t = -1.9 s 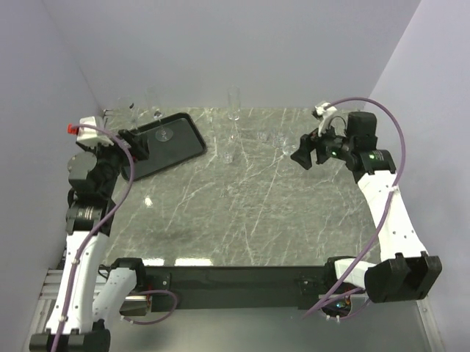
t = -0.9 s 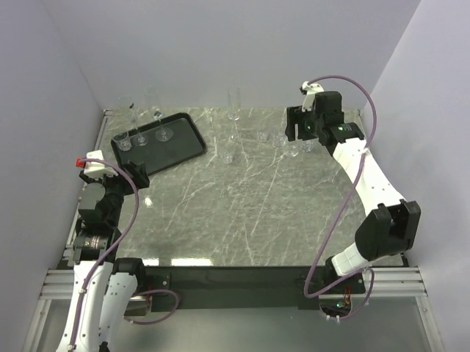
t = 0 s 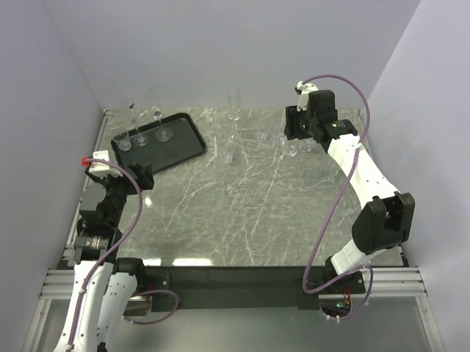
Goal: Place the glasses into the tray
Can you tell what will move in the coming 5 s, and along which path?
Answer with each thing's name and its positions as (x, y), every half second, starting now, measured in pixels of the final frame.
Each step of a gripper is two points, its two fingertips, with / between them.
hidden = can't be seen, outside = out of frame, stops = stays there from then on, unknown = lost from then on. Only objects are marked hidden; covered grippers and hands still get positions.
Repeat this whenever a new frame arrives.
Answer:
clear stemmed wine glass: (294, 129) (284, 135) (265, 149) (253, 157) (253, 157) (253, 158) (252, 162) (238, 169) (207, 165) (183, 149) (175, 132)
robot's left gripper: (123, 166)/(150, 163) (171, 160)/(191, 172) (227, 164)/(243, 184) (242, 157)/(259, 177) (245, 155)/(262, 173) (250, 160)/(261, 172) (247, 162)/(258, 174) (237, 165)/(249, 176) (208, 157)/(222, 166) (171, 140)/(187, 143) (165, 118)/(180, 119)
robot's right gripper: (285, 132)/(298, 129) (277, 138)/(290, 133) (256, 155)/(268, 148) (248, 161)/(260, 154) (247, 162)/(258, 154) (246, 161)/(258, 154) (244, 161)/(259, 151) (254, 151)/(272, 139) (292, 147)/(311, 138) (298, 152)/(316, 145) (298, 158)/(315, 151)

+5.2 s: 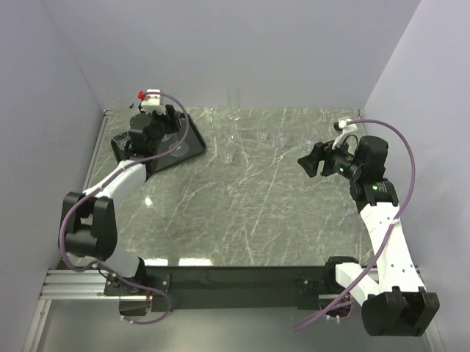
clear stemmed wine glass: (175, 127) (177, 119) (178, 111) stops
robot's left gripper: (164, 111)/(179, 112) (167, 106)/(182, 106) (169, 95)/(183, 95) (170, 95)/(183, 95) (170, 95)/(183, 95) (168, 96)/(185, 96) (168, 100)/(187, 101) (161, 96)/(184, 98) (148, 105)/(173, 107) (141, 127)/(166, 124) (172, 156)/(189, 148)
robot's right gripper: (299, 159)/(316, 153) (301, 161)/(318, 154) (304, 160)/(321, 153) (305, 161)/(321, 154) (305, 161)/(321, 154) (305, 161)/(322, 154) (305, 161)/(321, 154) (305, 166)/(321, 157) (306, 168)/(322, 159) (309, 168)/(325, 158) (311, 167)/(328, 159)

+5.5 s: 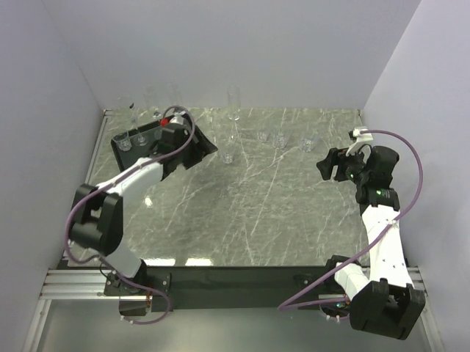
small clear tumbler: (227, 153) (227, 153) (227, 153) (226, 154) (219, 154) (190, 154) (162, 153) (146, 153) (130, 152) (126, 152) (124, 153)
robot's left gripper: (201, 160)/(216, 149) (209, 154)/(220, 145) (214, 152)/(222, 147) (219, 153)/(220, 153) (216, 154)/(217, 154) (197, 154)/(198, 153) (155, 157)/(155, 157) (134, 157)/(134, 156) (122, 158)/(122, 157) (117, 157)/(117, 156) (115, 157)/(117, 154)

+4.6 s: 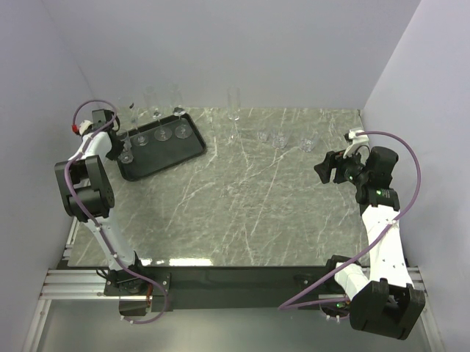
large clear tumbler: (308, 141) (308, 141) (308, 141) (308, 141) (308, 141) (308, 141) (308, 141) (300, 153) (291, 165) (282, 175) (270, 178)
robot's left gripper: (116, 157)/(117, 155) (114, 157)/(117, 152) (110, 157)/(122, 142) (126, 163)/(144, 150) (137, 160)/(158, 153) (138, 160)/(159, 153) (139, 161)/(159, 154) (143, 159)/(163, 153) (158, 162)/(173, 156) (194, 174)/(206, 169) (232, 183)/(249, 178)
robot's right gripper: (315, 166)/(333, 161) (315, 166)/(333, 161) (315, 167)/(332, 161) (317, 142)/(332, 140) (323, 125)/(333, 127) (318, 134)/(327, 135) (316, 135)/(321, 136) (320, 142)/(320, 142) (323, 160)/(323, 160) (294, 167)/(294, 167) (280, 171)/(280, 171)

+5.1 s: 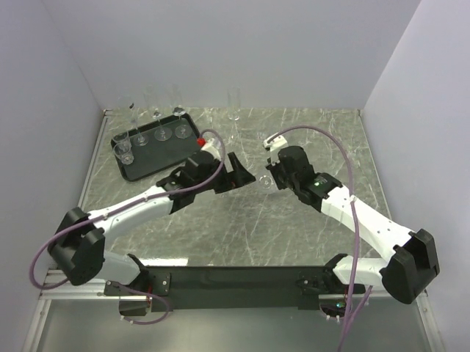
large clear tumbler: (267, 178) (261, 178) (258, 177) (254, 177) (216, 166) (180, 154) (161, 147) (153, 145) (148, 144) stops
robot's left gripper: (237, 184)/(254, 178) (245, 185)/(259, 181) (251, 185)/(252, 185) (244, 183)/(245, 183) (197, 165)/(198, 165) (168, 161)/(168, 161) (153, 154)/(153, 153) (147, 151)/(147, 150) (140, 150)/(141, 150) (137, 150)/(138, 149) (136, 149)/(139, 146)
robot's right gripper: (277, 173)/(277, 173) (273, 173)/(273, 173) (270, 175)/(270, 175) (261, 176)/(271, 169) (282, 174)/(296, 160) (283, 186)/(294, 172) (285, 186)/(297, 172) (287, 186)/(299, 173) stops

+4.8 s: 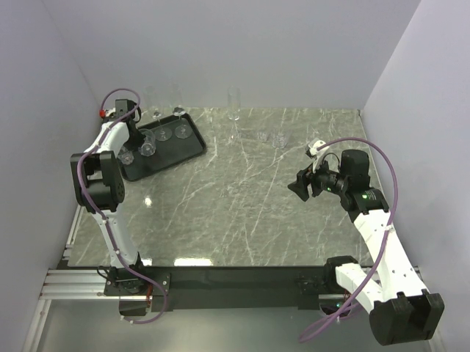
clear faceted tumbler: (280, 139) (280, 139) (280, 139) (280, 139) (280, 139) (280, 139) (280, 139) (280, 139) (282, 143) (284, 152) (285, 158)
robot's left gripper: (137, 149)/(139, 148) (134, 150)/(141, 145) (121, 141)/(136, 128) (120, 154)/(139, 139) (125, 157)/(147, 147) (130, 154)/(152, 146) (132, 154)/(154, 147) (133, 154)/(155, 147) (134, 154)/(156, 147) (144, 153)/(164, 148) (190, 163)/(205, 165)
robot's right gripper: (288, 185)/(301, 172) (289, 185)/(302, 172) (290, 184)/(303, 172) (289, 177)/(301, 165) (284, 150)/(296, 142) (285, 129)/(296, 128) (286, 127)/(294, 127) (287, 132)/(293, 132) (292, 132)/(292, 132) (295, 143)/(295, 143) (292, 158)/(293, 157)

